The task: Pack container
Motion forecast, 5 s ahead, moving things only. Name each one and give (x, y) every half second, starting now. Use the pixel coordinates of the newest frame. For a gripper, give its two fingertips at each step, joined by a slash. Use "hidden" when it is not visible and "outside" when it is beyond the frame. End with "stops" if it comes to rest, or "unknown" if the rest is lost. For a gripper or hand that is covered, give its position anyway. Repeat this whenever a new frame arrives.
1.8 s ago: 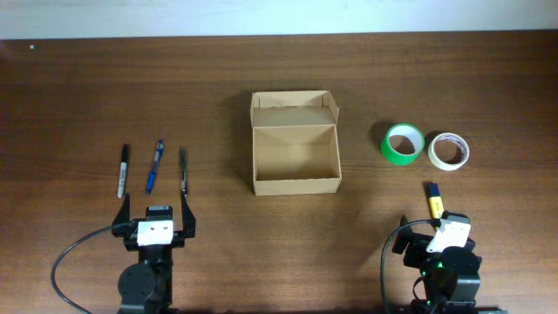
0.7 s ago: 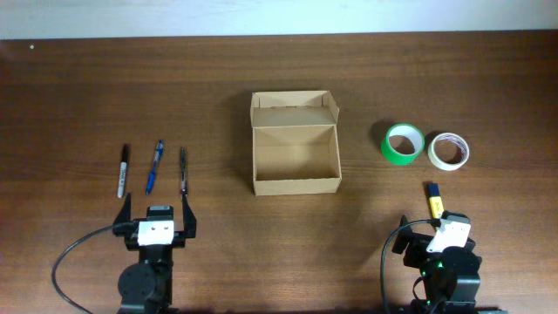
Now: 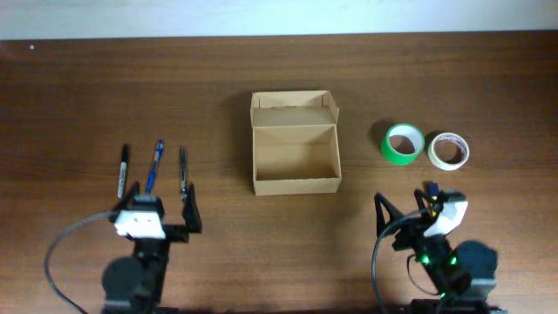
green tape roll: (403, 144) (403, 144) (403, 144) (403, 144) (403, 144) (403, 144) (401, 143) (376, 97) (333, 87) (293, 134) (283, 155)
robot's left gripper: (139, 183)/(189, 184) (106, 98)/(156, 93) (134, 114)/(174, 107) (138, 118)/(176, 111) stops
robot's right gripper: (380, 196)/(416, 192) (397, 97)/(441, 100) (406, 103)/(444, 113) (395, 134)/(425, 141) (412, 138)/(439, 145) (409, 137)/(427, 142) (412, 149)/(413, 149) (410, 100)/(411, 100) (308, 102)/(308, 101) (300, 128)/(300, 128) (298, 147)/(299, 147)

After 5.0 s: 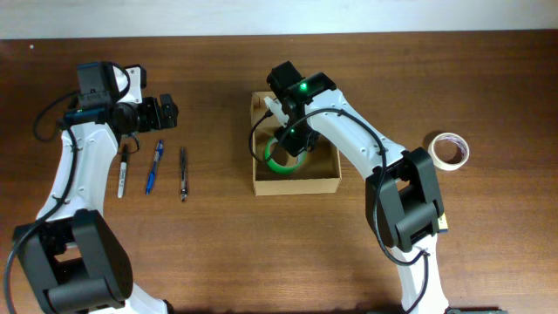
white masking tape roll: (448, 152) (448, 152) (448, 152) (448, 152) (448, 152) (448, 152) (432, 121) (412, 83) (315, 123) (286, 141) (285, 145)
robot's right gripper: (298, 147)/(299, 147) (290, 155)/(303, 146) (311, 92)/(341, 77) (464, 95)/(495, 110) (455, 152)/(477, 171) (452, 163)/(464, 174) (458, 171)/(459, 171) (461, 90)/(461, 90) (314, 113)/(314, 113) (298, 133)/(298, 132) (290, 138)/(299, 130)

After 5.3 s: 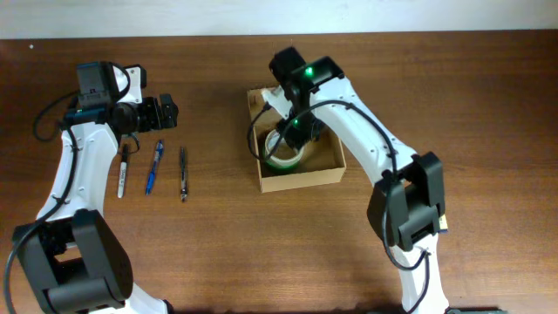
yellow highlighter with blue cap: (437, 207) (437, 207) (437, 207) (437, 207) (437, 207) (436, 208) (434, 198) (428, 172) (352, 103) (317, 116) (298, 152)
robot's right gripper: (292, 146)/(304, 134) (420, 71)/(463, 59) (429, 166)/(465, 163) (415, 189)/(443, 184) (424, 206)/(452, 205) (432, 209)/(442, 208) (436, 208)/(440, 208) (424, 183)/(427, 183) (366, 97)/(370, 96) (291, 136)/(291, 133) (301, 152)/(301, 150)

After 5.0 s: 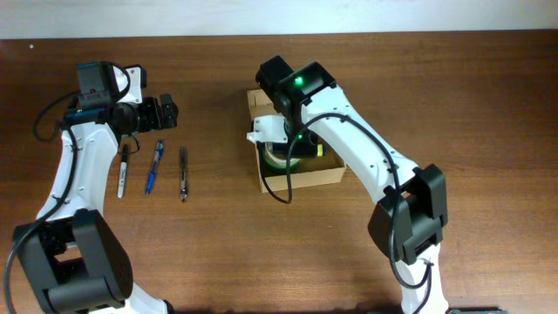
yellow highlighter with blue cap: (297, 150) (299, 161) hidden (293, 175) stops
robot's left gripper: (138, 118)/(176, 111) (138, 118)/(176, 111) (138, 118)/(176, 111) (138, 118)/(176, 111) (147, 147)/(183, 137) (120, 180)/(164, 173) (69, 172)/(116, 159) (89, 169)/(128, 163) (102, 176)/(136, 172) (113, 170)/(141, 171) (114, 172)/(140, 172)
robot's right gripper: (301, 150)/(301, 148) (302, 166)/(302, 164) (303, 175)/(304, 155) (347, 95)/(374, 59) (509, 102)/(551, 116) (465, 125)/(505, 143) stops

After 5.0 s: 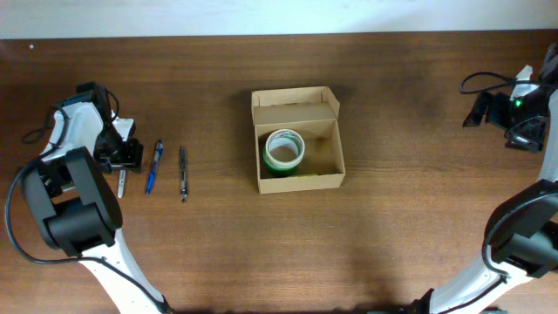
white marker with black cap: (123, 171) (126, 170) (147, 131) (199, 69) (286, 129) (286, 159) hidden hidden hidden hidden hidden
robot's left gripper: (114, 173)/(140, 172) (131, 174)/(131, 173) (125, 130)/(125, 130) (229, 67)/(229, 68) (290, 127)/(290, 128) (288, 158)/(288, 159) (297, 167)/(297, 167) (293, 173)/(294, 175) (273, 147)/(280, 168) (116, 111)/(158, 120) (132, 165)/(164, 166)

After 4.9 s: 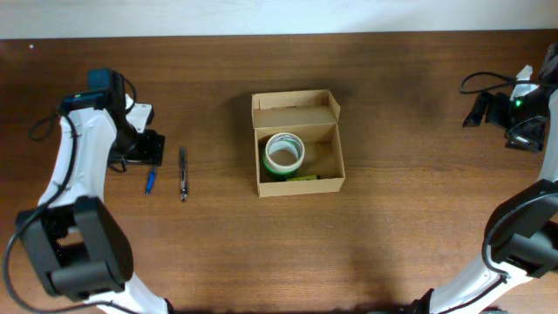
blue pen: (154, 167) (154, 167) (154, 167) (151, 158) (216, 155) (281, 152) hidden hidden (300, 167) stops
robot's left gripper: (127, 160)/(160, 162) (143, 173)/(168, 174) (148, 176)/(165, 178) (152, 166)/(152, 166) (198, 92)/(199, 92) (298, 139)/(298, 139) (299, 165)/(299, 165) (291, 168)/(297, 189) (235, 99)/(250, 115) (171, 180)/(188, 180) (176, 173)/(193, 173)

